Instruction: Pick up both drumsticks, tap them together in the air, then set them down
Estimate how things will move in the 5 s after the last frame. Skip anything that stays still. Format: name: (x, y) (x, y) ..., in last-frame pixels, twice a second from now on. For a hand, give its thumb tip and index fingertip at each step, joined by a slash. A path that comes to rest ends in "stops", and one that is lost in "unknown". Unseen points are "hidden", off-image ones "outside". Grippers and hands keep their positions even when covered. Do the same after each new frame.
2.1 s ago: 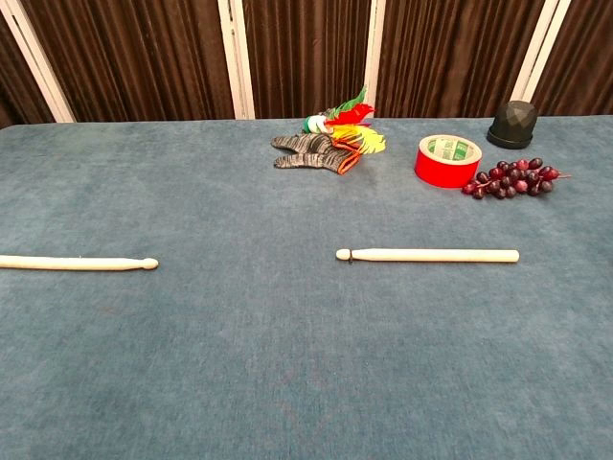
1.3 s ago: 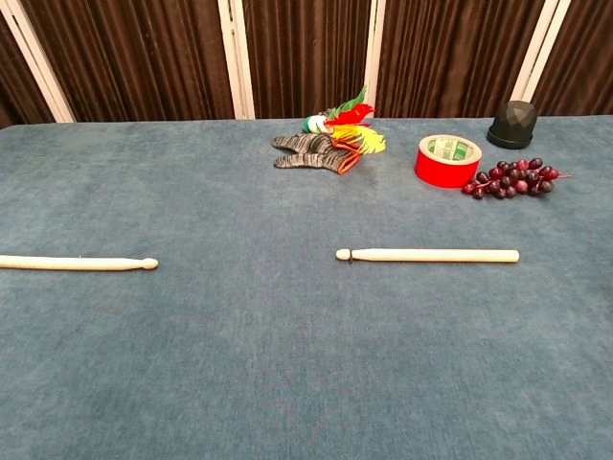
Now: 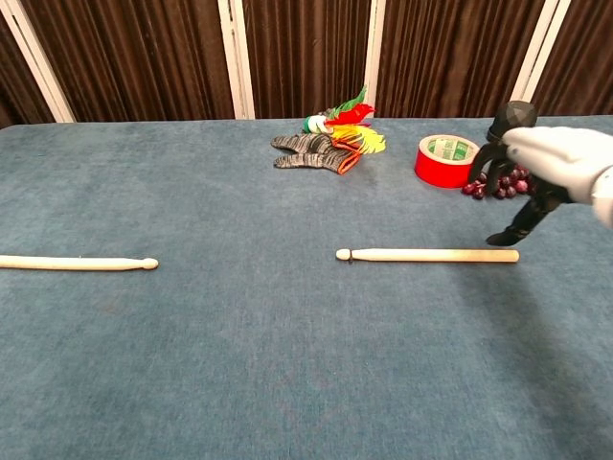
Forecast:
wooden drumstick with black band: (427, 255) (427, 255) (427, 255) (427, 255) (427, 255) (427, 255) (427, 255) (428, 257) (428, 256) (427, 253) (424, 240)
right robot hand: (488, 241)/(470, 181) (457, 260)/(446, 213) (456, 270)/(447, 230) (454, 268)/(447, 237) (451, 260)/(445, 236) (455, 261)/(449, 239) (459, 263)/(454, 243) (459, 263)/(458, 248) (459, 264)/(460, 250) (457, 261)/(460, 247) (457, 249)/(458, 234)

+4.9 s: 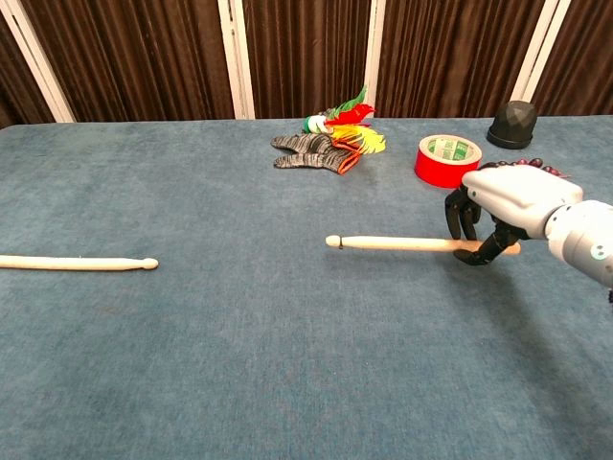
wooden drumstick with black band: (423, 244) (431, 217) (459, 175) (498, 127) (517, 92) (527, 76) (534, 69) (539, 65) (543, 63) stops
left robot hand: outside outside outside outside outside (0, 255)/(19, 209) (9, 267)/(29, 230) (15, 274)/(31, 247) (15, 280)/(29, 257) (19, 278)/(26, 263) (21, 278)/(27, 264)
right robot hand: (455, 253)/(456, 239) (468, 229)/(469, 212) (499, 193)/(504, 174) (539, 149)/(542, 131) (561, 118)/(568, 100) (572, 103)/(578, 83) (578, 96)/(585, 77) (583, 93)/(590, 74) stops

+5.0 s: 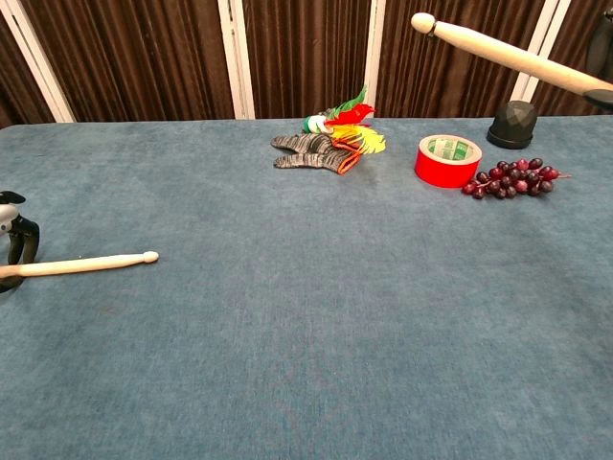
wooden drumstick with black band: (543, 68) (544, 75) (550, 73) (547, 74) (552, 62) (549, 44) (512, 26) (463, 39) (433, 37) (400, 25) (411, 28)
plain wooden drumstick: (65, 266) (58, 264) (53, 261) (49, 249) (56, 218) (89, 159) (153, 79) (262, 87) (274, 56) (293, 57) (305, 55)
left robot hand: (21, 278)/(27, 264) (15, 280)/(19, 264) (8, 278)/(10, 262) (6, 268)/(8, 250) (14, 237)/(16, 218) (50, 187)/(49, 165) (116, 127)/(108, 103) (222, 141)/(216, 115) (235, 109)/(228, 84) (253, 109)/(248, 83) (266, 109)/(261, 83)
right robot hand: (584, 94)/(592, 76) (585, 100)/(593, 81) (591, 98)/(599, 80) (588, 98)/(595, 80) (590, 85)/(599, 67) (589, 69)/(598, 49) (567, 58)/(575, 36) (504, 64)/(512, 47) (476, 61)/(485, 44) (444, 51)/(453, 34) (453, 53)/(461, 37)

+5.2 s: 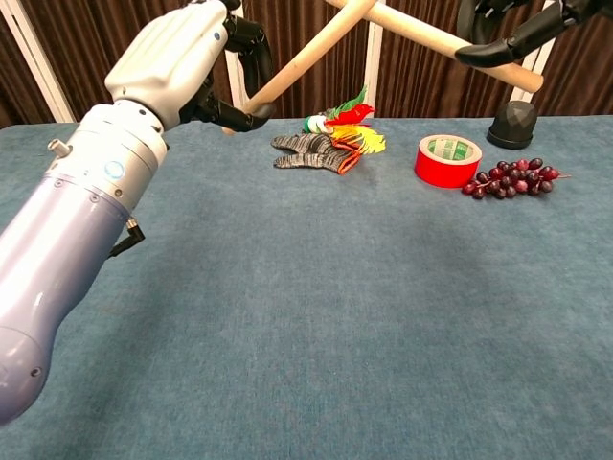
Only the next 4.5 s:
wooden drumstick with black band: (415, 29) (415, 34) (428, 47) (471, 73) (513, 138) (527, 212) (512, 244) (520, 263) (510, 276) (511, 278)
plain wooden drumstick: (310, 55) (319, 58) (310, 59) (238, 57) (108, 92) (12, 170) (63, 245) (87, 268) (92, 264) (92, 264)
left robot hand: (271, 109)/(266, 82) (282, 112)/(276, 87) (268, 115)/(263, 88) (191, 108)/(186, 80) (98, 101)/(92, 73) outside (26, 253)/(35, 236) (19, 246)/(48, 216) (5, 223)/(48, 172) outside
right robot hand: (457, 54)/(465, 37) (457, 59)/(465, 42) (470, 70)/(477, 52) (514, 92)/(520, 74) (562, 153)/(565, 135) (578, 223)/(577, 205) (555, 254)/(553, 237) (566, 257)/(556, 234) (573, 252)/(542, 200) outside

